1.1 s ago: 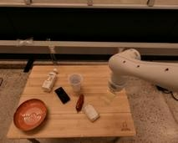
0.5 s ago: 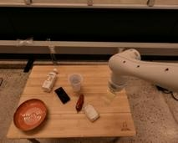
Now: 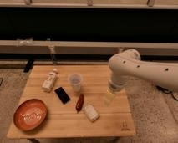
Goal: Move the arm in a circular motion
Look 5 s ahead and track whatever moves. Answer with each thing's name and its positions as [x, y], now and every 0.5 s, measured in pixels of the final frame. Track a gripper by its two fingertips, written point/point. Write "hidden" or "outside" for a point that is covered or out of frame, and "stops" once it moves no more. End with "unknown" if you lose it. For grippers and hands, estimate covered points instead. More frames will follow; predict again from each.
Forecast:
robot's right gripper: [107, 103]/[117, 87] [107, 103]/[117, 87] [107, 103]/[117, 87] [107, 103]/[117, 87] [109, 98]/[119, 83] [104, 85]/[114, 72] [92, 73]/[102, 62] [76, 69]/[86, 58] [58, 74]/[68, 62] [53, 83]/[61, 68] [49, 103]/[55, 85]

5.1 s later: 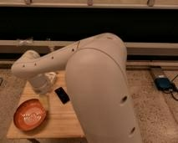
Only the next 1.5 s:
robot's right gripper: [48, 109]/[53, 90] [58, 135]/[60, 111] [80, 136]/[82, 111] [93, 114]/[97, 95]

